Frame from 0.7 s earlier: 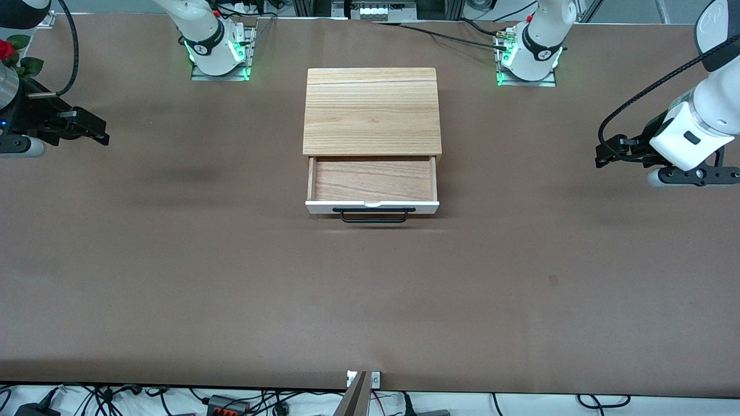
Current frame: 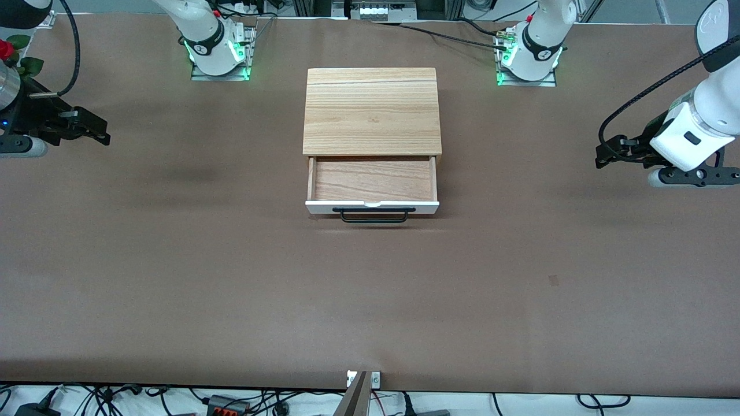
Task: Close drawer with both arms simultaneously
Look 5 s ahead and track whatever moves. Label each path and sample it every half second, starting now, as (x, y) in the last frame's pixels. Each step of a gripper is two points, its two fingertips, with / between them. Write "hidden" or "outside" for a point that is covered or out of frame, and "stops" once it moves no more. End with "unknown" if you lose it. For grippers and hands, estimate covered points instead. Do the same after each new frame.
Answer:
white-fronted wooden drawer: (372, 170) (372, 170) (372, 170) (372, 170) (372, 170) (372, 170) (373, 168) (375, 158) (375, 144) (373, 128) (373, 123)
robot's left gripper: (598, 164)/(642, 165) (592, 167)/(635, 168) (574, 171)/(615, 174) (497, 200)/(534, 205) (453, 224)/(486, 228) (430, 224)/(462, 230) (420, 212)/(451, 218) (422, 203)/(452, 210) (420, 179)/(450, 188) (418, 167)/(448, 177) (417, 166)/(447, 176)
robot's right gripper: (62, 142)/(107, 142) (72, 145)/(117, 143) (144, 158)/(176, 153) (218, 185)/(234, 182) (276, 213)/(298, 209) (300, 224)/(325, 219) (312, 219)/(337, 213) (317, 214)/(342, 207) (323, 195)/(347, 189) (322, 187)/(345, 181) (321, 176)/(344, 170)

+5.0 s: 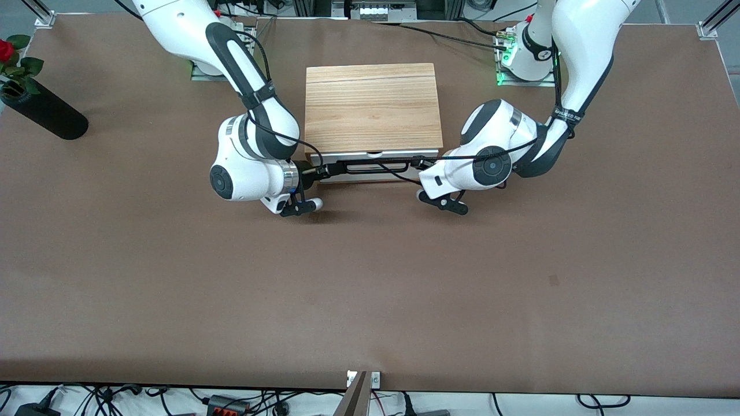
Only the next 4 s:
robot's left gripper: (417, 166)/(447, 176) (418, 166)/(447, 176) (421, 170)/(450, 180) (445, 197)/(477, 204) (527, 203)/(564, 206) (598, 193)/(643, 191) (606, 182)/(651, 179) (607, 176)/(652, 172) (599, 163)/(645, 160)
robot's right gripper: (321, 176)/(344, 170) (320, 175)/(343, 168) (315, 179)/(338, 172) (264, 192)/(292, 180) (157, 197)/(197, 186) (100, 174)/(147, 167) (81, 159)/(125, 156) (65, 141)/(109, 142) (64, 141)/(107, 143)

